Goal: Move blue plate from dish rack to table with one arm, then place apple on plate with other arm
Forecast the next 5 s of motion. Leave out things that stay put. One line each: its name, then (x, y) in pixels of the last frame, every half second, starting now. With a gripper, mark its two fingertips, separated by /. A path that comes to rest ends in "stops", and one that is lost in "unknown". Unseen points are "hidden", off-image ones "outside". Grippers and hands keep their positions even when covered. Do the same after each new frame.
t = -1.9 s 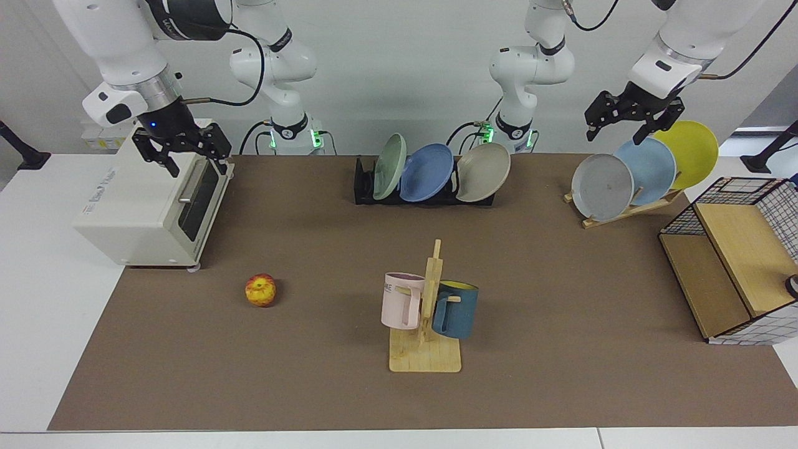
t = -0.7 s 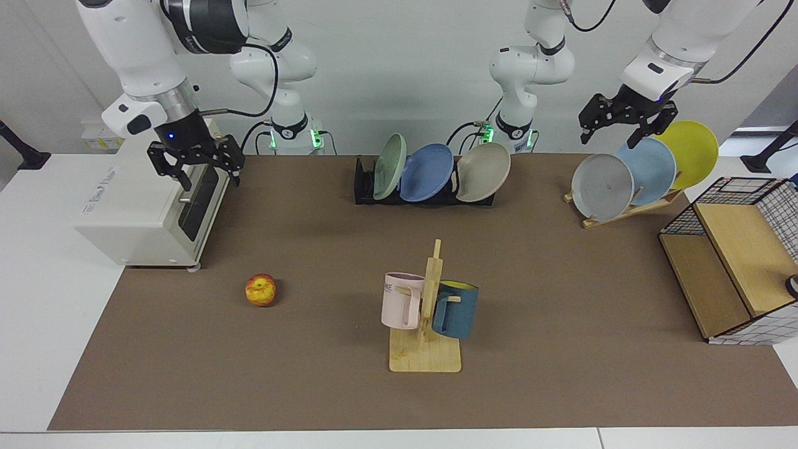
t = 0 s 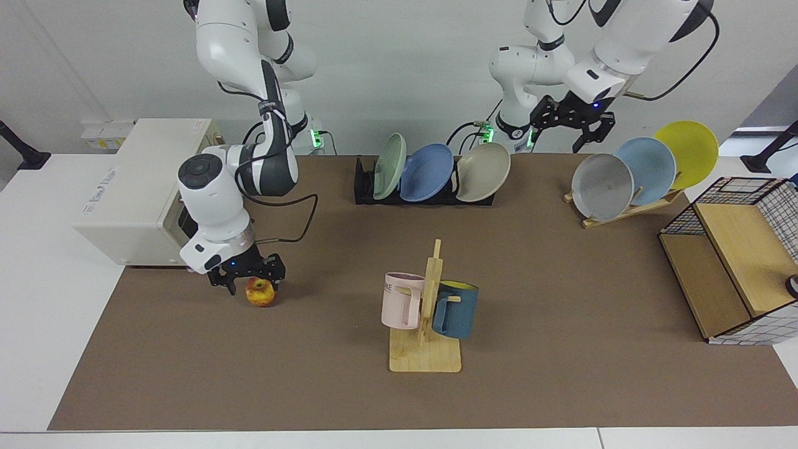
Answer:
blue plate: (426, 172) (426, 172) (426, 172) (423, 171) (442, 168) (463, 178) (469, 206) (465, 232) (446, 246) (425, 251) (416, 254)
red-yellow apple: (261, 289) (261, 289) (261, 289) (262, 293) (262, 291) (259, 289) (255, 284) (254, 284) (254, 286) (253, 283) (267, 258)
left gripper: (233, 294)/(277, 289) (240, 303)/(280, 298) (246, 306)/(283, 299) (249, 306)/(279, 300) (249, 305)/(278, 300) (246, 302)/(277, 296) (242, 299)/(274, 292) (240, 298)/(273, 292) (241, 299)/(272, 294) (241, 296)/(272, 291) (254, 271)/(285, 265)
right gripper: (532, 143)/(575, 152) (467, 155)/(503, 169) (432, 160)/(461, 173) (433, 163)/(444, 167) (453, 160)/(461, 162) (475, 167)/(483, 167) (482, 197)/(488, 199) (478, 224)/(482, 229) (459, 237)/(463, 242) (441, 238)/(451, 246) (451, 229)/(473, 239)

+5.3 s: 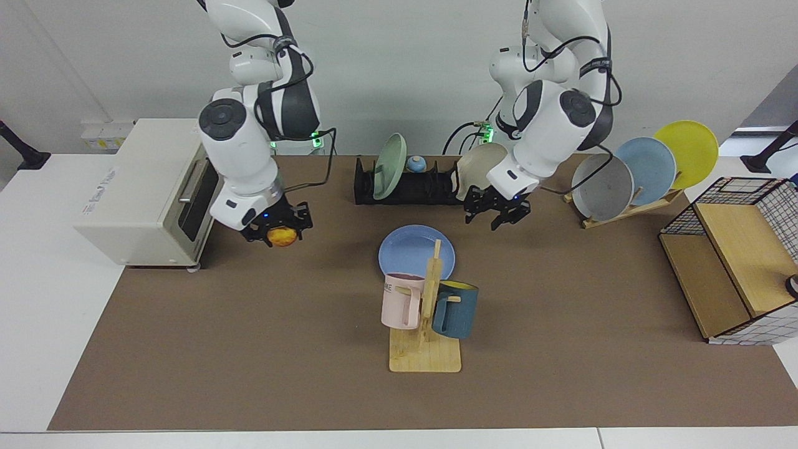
red-yellow apple: (282, 233) (367, 219) (405, 228) (415, 234) (415, 237) stops
left gripper: (269, 246)/(301, 239) (353, 231)/(383, 227) (391, 238)/(420, 236) (401, 245)/(429, 244) (402, 249)/(429, 247) (403, 254)/(430, 251) (390, 252)/(427, 249) (341, 241)/(382, 240) (260, 218)/(303, 217) (192, 187)/(238, 184) (176, 177)/(226, 172)
right gripper: (466, 222)/(494, 229) (510, 176)/(545, 184) (528, 155)/(573, 161) (542, 151)/(589, 156) (548, 152)/(594, 155) stops

